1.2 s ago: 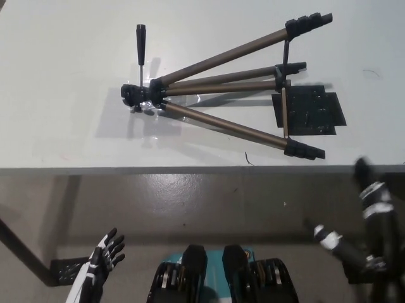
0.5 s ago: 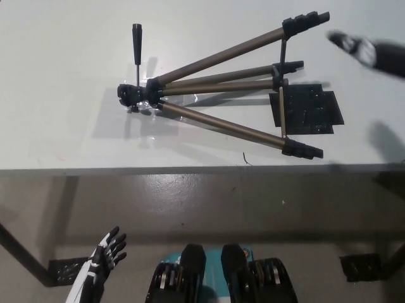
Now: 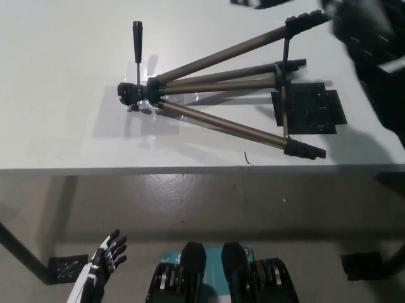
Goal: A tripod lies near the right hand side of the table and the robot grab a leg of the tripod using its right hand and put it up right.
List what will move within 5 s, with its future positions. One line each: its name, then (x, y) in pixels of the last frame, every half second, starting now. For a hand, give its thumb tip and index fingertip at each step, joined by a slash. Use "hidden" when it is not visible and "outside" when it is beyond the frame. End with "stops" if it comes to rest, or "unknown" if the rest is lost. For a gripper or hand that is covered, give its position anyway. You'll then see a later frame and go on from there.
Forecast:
bronze and black tripod: (230, 86) (230, 86) (232, 86) (245, 85) (247, 81) (259, 33) (257, 16) (244, 30) (239, 43) stops
left robot hand: (101, 249)/(118, 230) (99, 252)/(117, 233) (100, 253)/(118, 234) (101, 254)/(119, 235) (101, 255)/(120, 236) (103, 258)/(121, 240) (103, 262)/(122, 243) (103, 263)/(121, 245) stops
right robot hand: (232, 1)/(278, 0) (211, 64)/(179, 10) (240, 93)/(211, 48) (248, 76)/(232, 61) (253, 68)/(240, 59) (284, 20)/(277, 15) (290, 0)/(292, 0) (275, 13)/(276, 10) (267, 36)/(268, 22) (246, 44)/(288, 3) (257, 28)/(318, 2)

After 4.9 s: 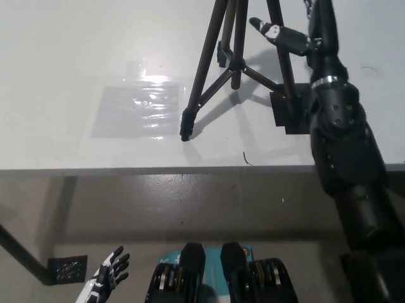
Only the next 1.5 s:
left robot hand: (103, 266)/(121, 247) (104, 269)/(121, 251) (103, 267)/(120, 249) (103, 246)/(121, 226)
right robot hand: (251, 20)/(313, 0) (296, 76)/(349, 16) (294, 240)/(335, 160) (277, 251)/(320, 194)

